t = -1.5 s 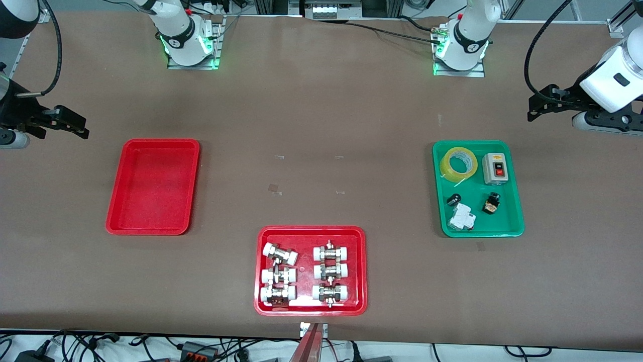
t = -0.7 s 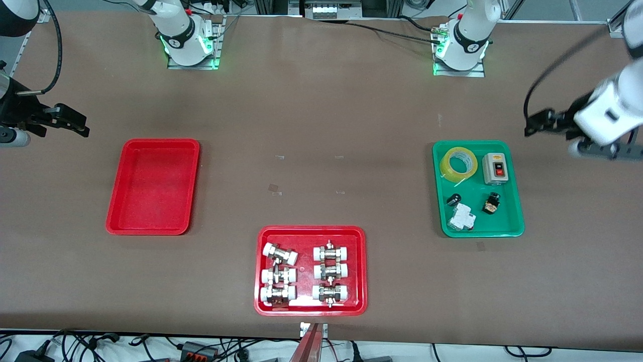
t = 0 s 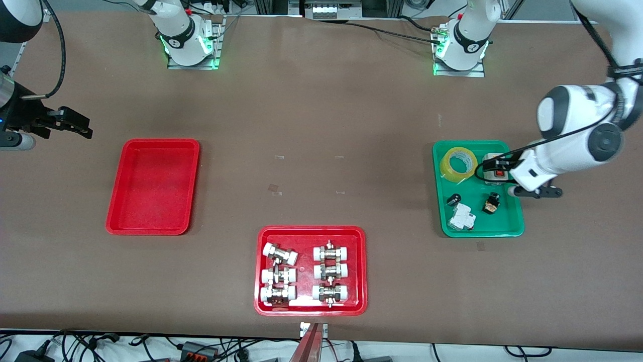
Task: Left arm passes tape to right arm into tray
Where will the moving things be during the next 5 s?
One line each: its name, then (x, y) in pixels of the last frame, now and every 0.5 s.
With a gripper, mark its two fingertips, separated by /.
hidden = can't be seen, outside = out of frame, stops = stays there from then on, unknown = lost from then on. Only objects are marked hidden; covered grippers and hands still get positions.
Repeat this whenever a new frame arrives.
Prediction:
yellow tape roll: (458, 164) (458, 164) (458, 164) (458, 163) (460, 162) (461, 160) (437, 158) (380, 158) (321, 160) (280, 168) (255, 169)
robot's left gripper: (486, 169)/(514, 170) (470, 163)/(496, 160) (461, 163)/(485, 159) (460, 163)/(479, 160) (465, 161)/(472, 160) (470, 156)/(476, 156) (455, 156)/(462, 156) (386, 158)/(393, 159) (332, 155)/(339, 156) (292, 166)/(298, 166) (268, 164)/(274, 163)
robot's right gripper: (49, 135)/(88, 135) (53, 137)/(91, 137) (53, 137)/(91, 137) (53, 136)/(91, 137) (54, 136)/(92, 137) (54, 136)/(92, 137) (54, 136)/(92, 136) (52, 135)/(91, 135) (84, 145)/(120, 142) (158, 162)/(186, 156) (200, 169)/(224, 162)

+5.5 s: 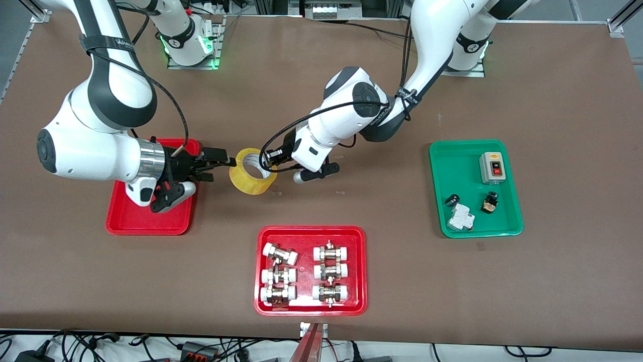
yellow tape roll: (252, 171) (250, 173) (249, 175) (249, 176) (249, 177) (246, 181) (237, 187) (198, 193) (160, 199) (154, 186) (158, 184)
robot's left gripper: (265, 166)/(271, 164) (263, 167)/(269, 166) (262, 170)/(268, 168) (262, 170)/(268, 169) (262, 171)/(268, 170) (263, 185)/(281, 179) (316, 189)/(343, 179) (433, 167)/(464, 157) (501, 143)/(537, 135) (522, 142)/(561, 139) (516, 137)/(555, 134)
robot's right gripper: (212, 178)/(233, 164) (221, 178)/(240, 162) (224, 181)/(242, 165) (230, 180)/(243, 168) (233, 179)/(243, 169) (232, 180)/(242, 170) (220, 192)/(230, 185) (156, 207)/(163, 205) (147, 196)/(151, 195) (141, 184)/(145, 183) (145, 182)/(149, 180)

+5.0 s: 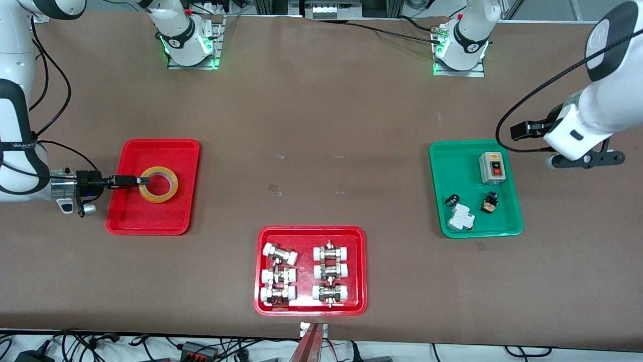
robot's left gripper: (517, 137)/(555, 133) (523, 132)/(563, 132) (536, 137)/(577, 135) (545, 141)/(584, 138) (541, 132)/(581, 132) stops
robot's right gripper: (145, 182)/(149, 180) (138, 183)/(147, 178) (137, 186)/(152, 177) (135, 184)/(149, 175) (134, 189)/(151, 178) (127, 188)/(145, 177) (109, 197)/(133, 189) (80, 179)/(112, 179) (39, 171)/(77, 172) (34, 177)/(76, 177) (37, 155)/(79, 155)

